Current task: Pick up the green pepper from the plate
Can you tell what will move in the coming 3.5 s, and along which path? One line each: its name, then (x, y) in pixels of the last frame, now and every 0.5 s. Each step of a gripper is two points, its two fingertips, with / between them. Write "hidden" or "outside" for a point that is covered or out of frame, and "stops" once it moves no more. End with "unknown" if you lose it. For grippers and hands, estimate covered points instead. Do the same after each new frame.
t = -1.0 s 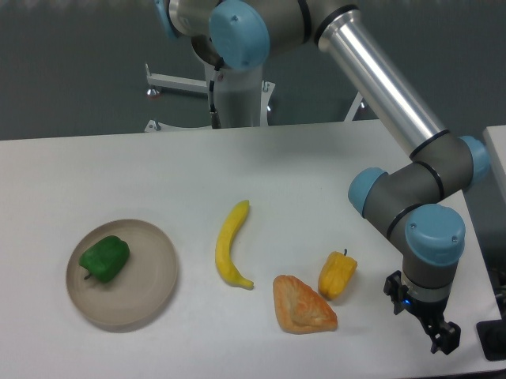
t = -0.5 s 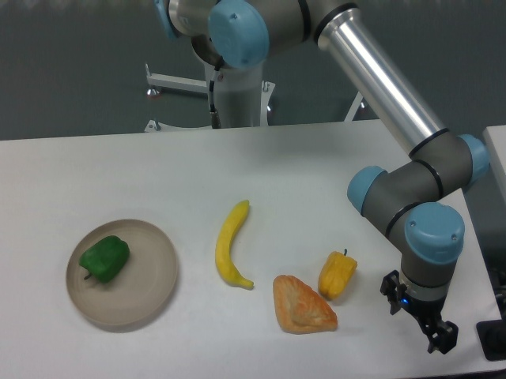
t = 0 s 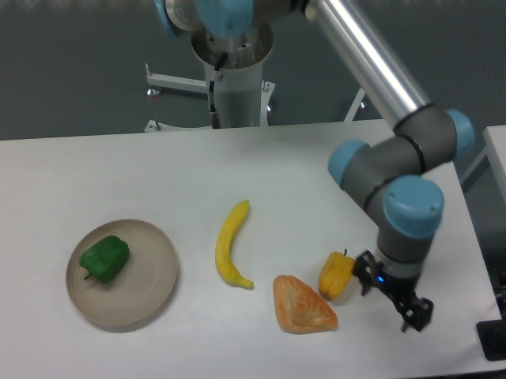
gripper: (407, 327)/(370, 294) (330, 278)/(289, 252) (244, 254)/(200, 242) (177, 250)/(135, 239) (136, 244)/(98, 228) (130, 252)/(93, 235) (128, 257)/(91, 240) (114, 255)/(100, 248)

